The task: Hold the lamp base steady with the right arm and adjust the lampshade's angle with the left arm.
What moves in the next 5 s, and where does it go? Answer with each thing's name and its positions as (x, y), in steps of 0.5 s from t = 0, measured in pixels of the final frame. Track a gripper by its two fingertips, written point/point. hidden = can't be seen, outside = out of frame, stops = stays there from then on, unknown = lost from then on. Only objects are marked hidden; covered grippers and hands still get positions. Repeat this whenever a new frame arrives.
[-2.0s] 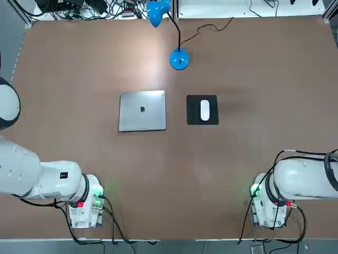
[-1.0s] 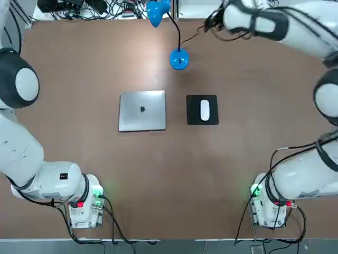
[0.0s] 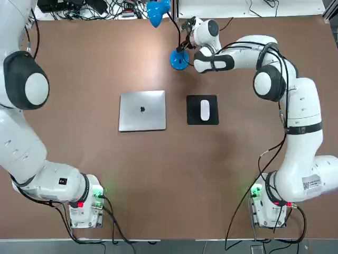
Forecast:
left gripper: outside outside outside (155, 11)/(149, 14) (158, 9)/(151, 13) (160, 11)/(153, 13) (161, 14)/(154, 14) (164, 17)/(157, 16) (166, 19)/(160, 17) (167, 18)/(161, 17) (168, 15)/(161, 15)

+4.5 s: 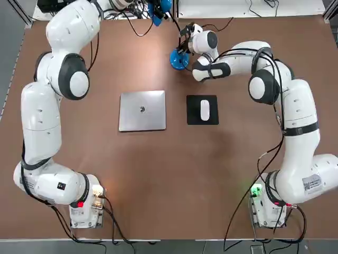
blue lampshade: (158, 10) (158, 10) (158, 11) (158, 11) (159, 12) (159, 14) (160, 16) stops
left gripper: (167, 18)/(161, 17) (168, 15)/(161, 15) (168, 14)/(161, 15) (168, 13)/(161, 14) (168, 12)/(161, 11) (168, 11)/(160, 10) (168, 11)/(159, 9) (168, 11)/(159, 8) (166, 9)/(157, 9) (160, 6)/(151, 12) outside

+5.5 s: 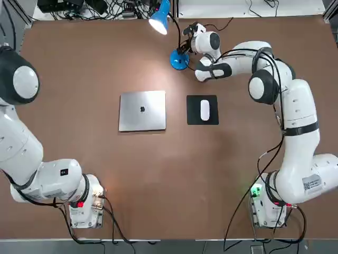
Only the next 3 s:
right gripper: (177, 50)/(180, 54) (186, 48)/(189, 53) (201, 44)/(203, 49) (209, 20)/(211, 25) (249, 14)/(263, 19) (276, 13)/(297, 18) (286, 15)/(307, 20)

